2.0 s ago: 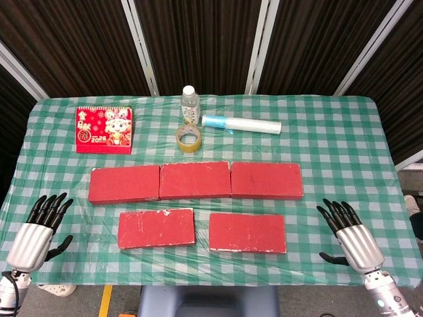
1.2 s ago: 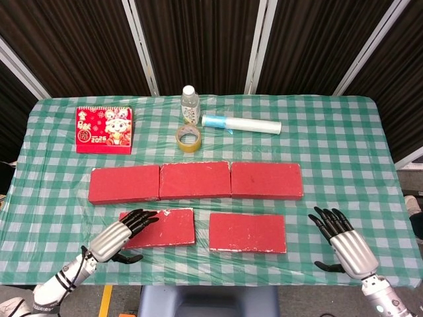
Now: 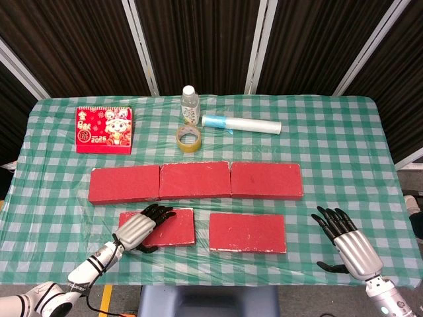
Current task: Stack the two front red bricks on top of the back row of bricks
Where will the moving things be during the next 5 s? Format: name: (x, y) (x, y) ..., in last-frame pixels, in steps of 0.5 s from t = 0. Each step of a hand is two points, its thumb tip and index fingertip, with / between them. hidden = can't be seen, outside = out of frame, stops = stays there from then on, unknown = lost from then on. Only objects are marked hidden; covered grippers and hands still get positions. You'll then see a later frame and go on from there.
red brick with chipped edges: (156, 228) (155, 228) (155, 214) (152, 177) (157, 176) (157, 177) stops
left robot hand: (157, 248)/(176, 214) (151, 247)/(168, 210) (152, 234)/(168, 196) (151, 196)/(164, 157) (157, 194)/(169, 157) (156, 194)/(169, 158) (155, 195)/(169, 158) (157, 195)/(170, 158) (158, 197)/(171, 161) (151, 198)/(165, 162) (127, 211)/(139, 174)
right robot hand: (317, 263)/(312, 215) (317, 263)/(311, 215) (316, 261)/(311, 213) (318, 257)/(314, 210) (318, 256)/(314, 209) (318, 256)/(315, 209) (319, 256)/(315, 209) (319, 255)/(315, 209) (319, 255)/(315, 209) (315, 256)/(311, 209) (296, 257)/(290, 211)

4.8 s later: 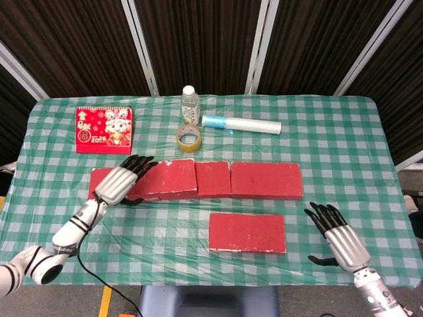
red brick with chipped edges: (247, 232) (247, 232) (247, 232) (245, 232) (242, 218) (245, 188) (243, 173) (239, 171) (238, 172) stops
left robot hand: (143, 199)/(158, 162) (103, 229)/(109, 191) (96, 235)/(102, 197) (95, 235)/(101, 197) (94, 234)/(99, 197) (89, 231)/(94, 194) (87, 228)/(90, 190) (86, 228)/(90, 190) (87, 229)/(91, 191) stops
right robot hand: (309, 257)/(305, 210) (277, 257)/(267, 213) (258, 256)/(247, 213) (249, 253)/(241, 212) (250, 239)/(238, 197) (254, 208)/(240, 166) (251, 191)/(237, 153) (246, 189)/(233, 151) (243, 189)/(231, 152) stops

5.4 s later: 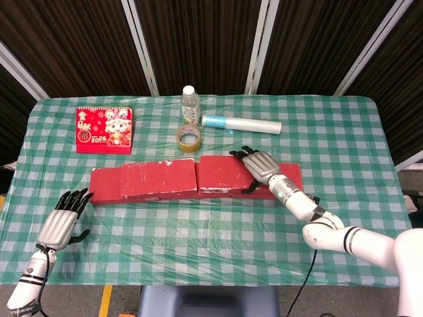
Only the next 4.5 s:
right robot hand: (241, 192)/(229, 153) (242, 192)/(229, 153) (242, 193)/(229, 154) (252, 190)/(240, 148) (278, 192)/(271, 158) (289, 197)/(284, 169) (279, 200)/(274, 172) (274, 200)/(270, 172) (277, 200)/(271, 169) (282, 200)/(276, 166)

